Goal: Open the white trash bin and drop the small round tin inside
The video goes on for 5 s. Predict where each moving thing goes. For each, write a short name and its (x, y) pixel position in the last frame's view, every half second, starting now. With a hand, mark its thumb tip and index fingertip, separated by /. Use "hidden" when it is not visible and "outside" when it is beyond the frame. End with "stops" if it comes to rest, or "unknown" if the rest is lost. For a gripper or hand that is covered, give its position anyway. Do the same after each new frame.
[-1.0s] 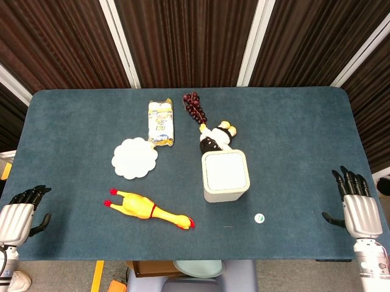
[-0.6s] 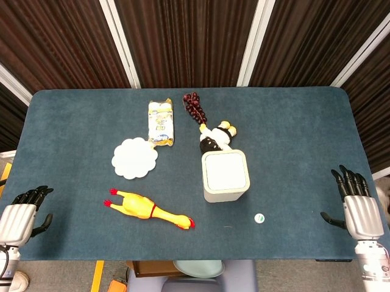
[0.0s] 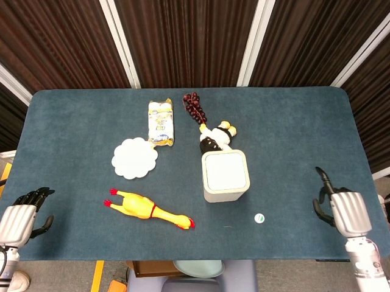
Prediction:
right robot hand: (314, 200)/(316, 167) (276, 194)/(263, 170) (258, 191)/(245, 173) (252, 189)/(239, 172) (258, 189)/(245, 171) (270, 188)/(258, 168) (284, 214)/(274, 185) (282, 228)/(275, 204) (273, 226)/(267, 207) (266, 224)/(260, 208) (264, 227)/(258, 212)

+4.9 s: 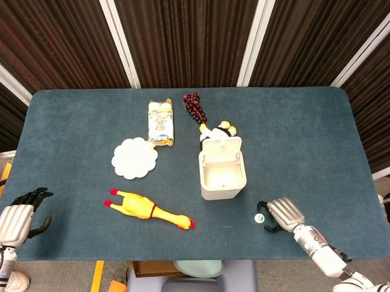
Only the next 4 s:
small round tin: (259, 218) (259, 219) (261, 219) (264, 212) (262, 185) (239, 167) hidden hidden hidden
right robot hand: (264, 226)/(258, 211) (263, 227)/(258, 213) (264, 225)/(260, 213) (266, 218)/(263, 206) (263, 191)/(263, 178) (240, 173)/(239, 161) (248, 174)/(246, 147) (288, 188)/(289, 151) (332, 206)/(341, 167)

